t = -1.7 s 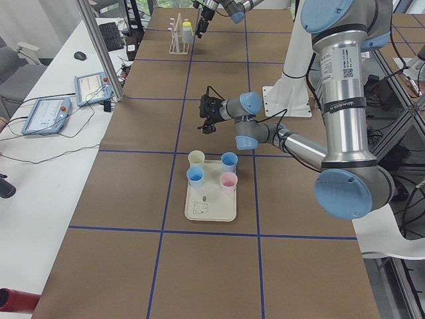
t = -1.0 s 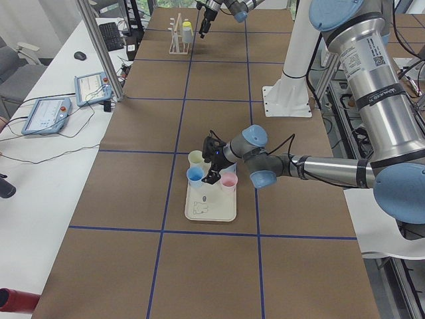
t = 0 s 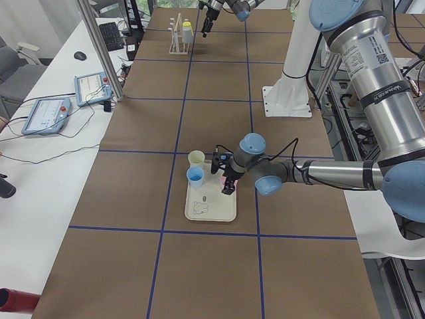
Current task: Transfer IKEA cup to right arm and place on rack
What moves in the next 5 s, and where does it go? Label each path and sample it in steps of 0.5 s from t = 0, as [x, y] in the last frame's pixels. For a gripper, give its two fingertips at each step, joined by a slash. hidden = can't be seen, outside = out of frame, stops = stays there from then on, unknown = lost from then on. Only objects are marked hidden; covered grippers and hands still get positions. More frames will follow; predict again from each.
pink cup: [228, 182] [229, 182] [230, 181] hidden hidden hidden hidden [207, 37] [207, 35] [207, 32] [208, 29]
robot's left gripper: [224, 192]/[225, 177] [228, 193]/[229, 183] [230, 188]/[230, 188] [219, 174]/[219, 174] [210, 148]/[210, 148] [199, 115]/[199, 114] [201, 71]/[201, 71] [209, 48]/[209, 48] [211, 43]/[211, 42] [210, 39]/[210, 39] [210, 37]/[210, 36]
robot's right gripper: [204, 38]/[203, 34] [204, 38]/[203, 34] [204, 39]/[202, 34] [203, 39]/[202, 35] [202, 38]/[201, 35] [200, 35]/[202, 36] [199, 30]/[203, 37] [200, 21]/[207, 33] stops

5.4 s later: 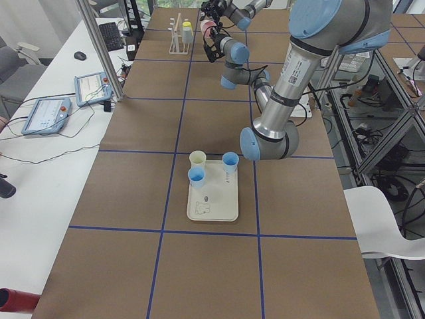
pink cup: [208, 27] [208, 27] [206, 27] [199, 27] [191, 26] [189, 16] [188, 12] stops
robot's left gripper: [211, 36]/[211, 35] [212, 36]/[212, 35] [213, 35]/[212, 32] [214, 45]/[208, 29] [212, 59]/[207, 42] [210, 68]/[206, 52] [210, 72]/[205, 57] stops
robot's right gripper: [202, 22]/[210, 35] [202, 23]/[209, 35] [201, 24]/[208, 34] [198, 25]/[204, 34] [187, 22]/[190, 27] [185, 12]/[187, 13] [185, 7]/[187, 5] [183, 9]/[186, 6] stops

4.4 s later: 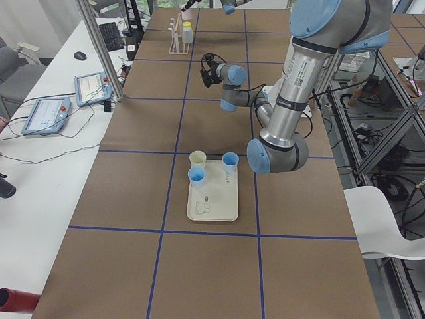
pink cup: [187, 13] [186, 13] [186, 13] [186, 14] [185, 15] [186, 19] [186, 23] stops
robot's left gripper: [210, 75]/[205, 60] [210, 75]/[205, 60] [210, 75]/[205, 60] [210, 76]/[205, 60] [210, 77]/[205, 61] [210, 77]/[205, 61] [208, 76]/[203, 60] [191, 89]/[190, 71] [167, 107]/[169, 89] [154, 148]/[160, 131] [169, 185]/[175, 168]
robot's right gripper: [183, 12]/[186, 8] [183, 12]/[186, 8] [183, 11]/[185, 8] [181, 11]/[184, 8] [181, 13]/[184, 9] [182, 15]/[184, 11] [182, 18]/[186, 12] [182, 20]/[185, 15] [183, 23]/[185, 18] [186, 30]/[187, 25] [189, 35]/[189, 30]

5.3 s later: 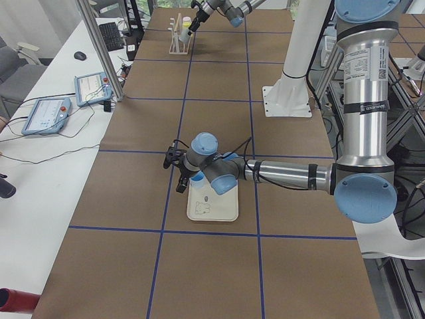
blue cup: [197, 178] hidden hidden hidden hidden hidden hidden [189, 47] [193, 41] [199, 41] [204, 39]
robot's left gripper: [178, 189]/[183, 171] [187, 193]/[192, 176] [196, 191]/[198, 182] [198, 180]/[198, 180] [190, 170]/[190, 169] [186, 119]/[186, 119] [191, 71]/[190, 71] [191, 54]/[190, 53] [198, 49]/[197, 48] [204, 48]/[203, 48] [211, 46]/[210, 46]
robot's right gripper: [189, 35]/[190, 31] [190, 36]/[190, 31] [190, 37]/[191, 32] [190, 39]/[191, 34] [191, 39]/[191, 35] [194, 43]/[196, 44] [200, 44]/[205, 51] [207, 31]/[213, 44] stops

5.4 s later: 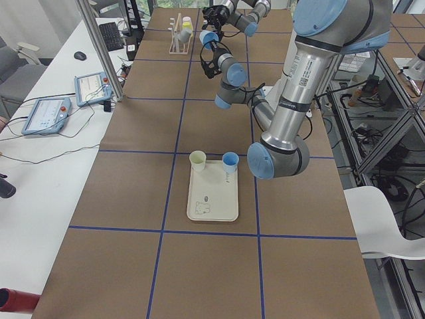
blue cup: [209, 39] [210, 38] [211, 38] [212, 37] [204, 37] [190, 33] [172, 24] [157, 17] [161, 19] [165, 21] [167, 25]
robot's left gripper: [212, 45]/[212, 45] [213, 45]/[213, 45] [214, 44]/[214, 44] [215, 45]/[213, 40] [216, 54]/[210, 38] [208, 66]/[204, 49] [199, 79]/[197, 61] [195, 89]/[194, 71] stops
robot's right gripper: [204, 31]/[212, 45] [204, 32]/[212, 45] [204, 33]/[211, 45] [204, 34]/[210, 44] [202, 32]/[208, 42] [182, 31]/[186, 38] [164, 25]/[168, 25] [153, 13]/[157, 10] [156, 15]/[160, 12] [161, 18]/[165, 14] [164, 23]/[168, 19]

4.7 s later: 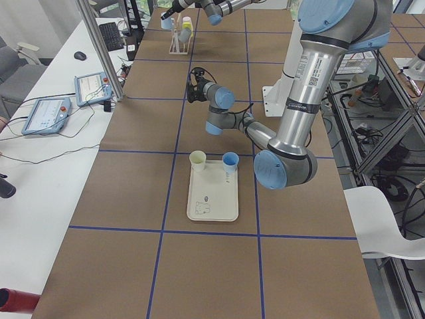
blue cup: [166, 22] [168, 28] [170, 33] stops
pale yellow cup: [198, 160] [198, 160] [198, 160] [198, 160] [198, 160] [198, 158] [198, 153] [198, 148] hidden hidden hidden
robot's left gripper: [195, 90]/[193, 73] [195, 90]/[193, 73] [193, 98]/[192, 80] [180, 124]/[182, 105] [167, 150]/[172, 131] [185, 167]/[189, 150] [195, 170]/[198, 158] [197, 162]/[197, 161] [191, 131]/[191, 131] [189, 90]/[189, 90] [196, 65]/[196, 65]
robot's right gripper: [163, 20]/[167, 16] [165, 23]/[169, 19] [166, 25]/[171, 19] [171, 25]/[176, 20] [175, 30]/[179, 25] [179, 33]/[182, 28] [181, 33]/[184, 28] [182, 32]/[185, 27] [184, 34]/[186, 30] [190, 38]/[193, 39] [195, 32]/[199, 41]

